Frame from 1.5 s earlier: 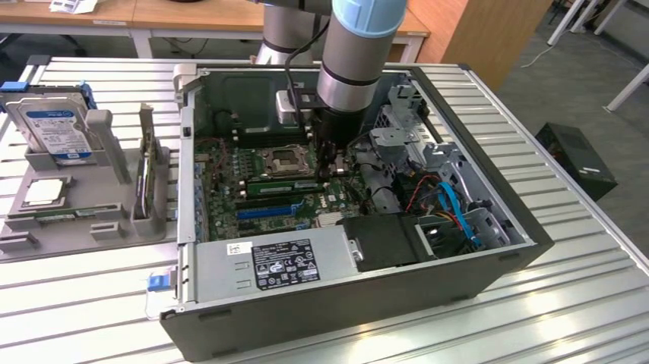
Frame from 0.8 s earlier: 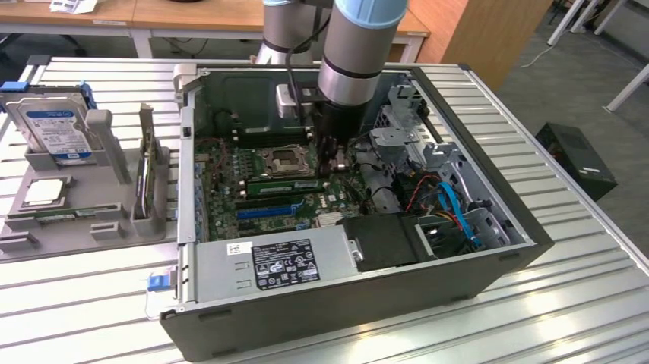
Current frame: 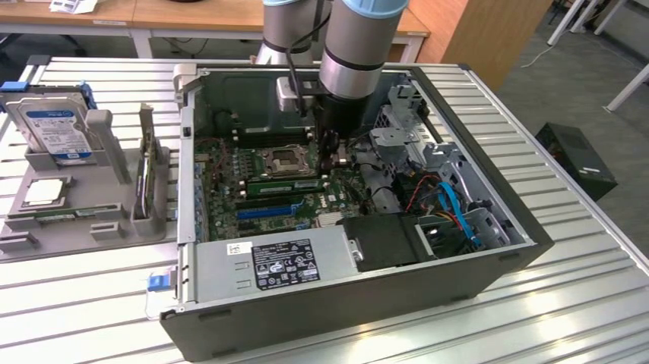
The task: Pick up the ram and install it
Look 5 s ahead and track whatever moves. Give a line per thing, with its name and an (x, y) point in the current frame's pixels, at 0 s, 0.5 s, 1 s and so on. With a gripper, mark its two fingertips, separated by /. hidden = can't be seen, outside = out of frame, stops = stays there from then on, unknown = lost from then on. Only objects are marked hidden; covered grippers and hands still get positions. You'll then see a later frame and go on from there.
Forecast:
black robot gripper: (323, 174)/(322, 170) (318, 174)/(317, 170) (310, 174)/(309, 170) (298, 176)/(297, 172) (286, 177)/(285, 173) (277, 179)/(276, 175) (275, 179)/(274, 175) (275, 180)/(274, 176) stops

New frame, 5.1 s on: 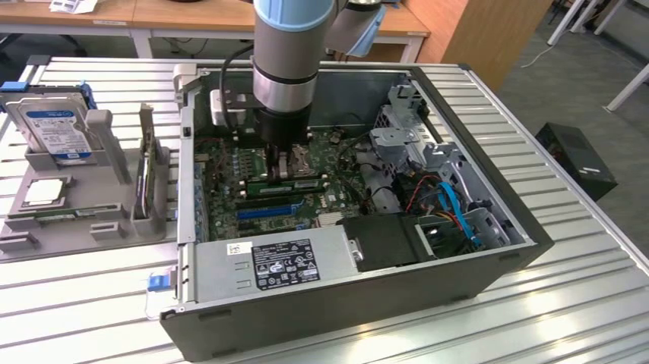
black robot gripper: (275, 185)/(274, 181) (275, 186)/(274, 182) (275, 186)/(274, 182) (275, 187)/(274, 183) (275, 187)/(274, 183) (275, 187)/(274, 183) (275, 187)/(274, 183) (275, 184)/(274, 180) (275, 179)/(274, 174) (276, 170)/(275, 166) (277, 161)/(276, 157)

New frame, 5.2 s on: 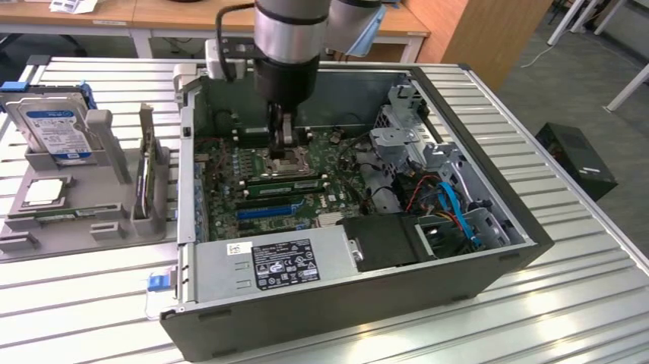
black robot gripper: (277, 158)/(277, 154) (278, 148)/(278, 144) (279, 138)/(279, 134) (280, 129)/(280, 125) (281, 125)/(281, 121) (283, 122)/(283, 118) (289, 122)/(289, 118) (294, 121)/(294, 117) (299, 121)/(299, 117) (303, 121)/(303, 117) (307, 121)/(307, 117)

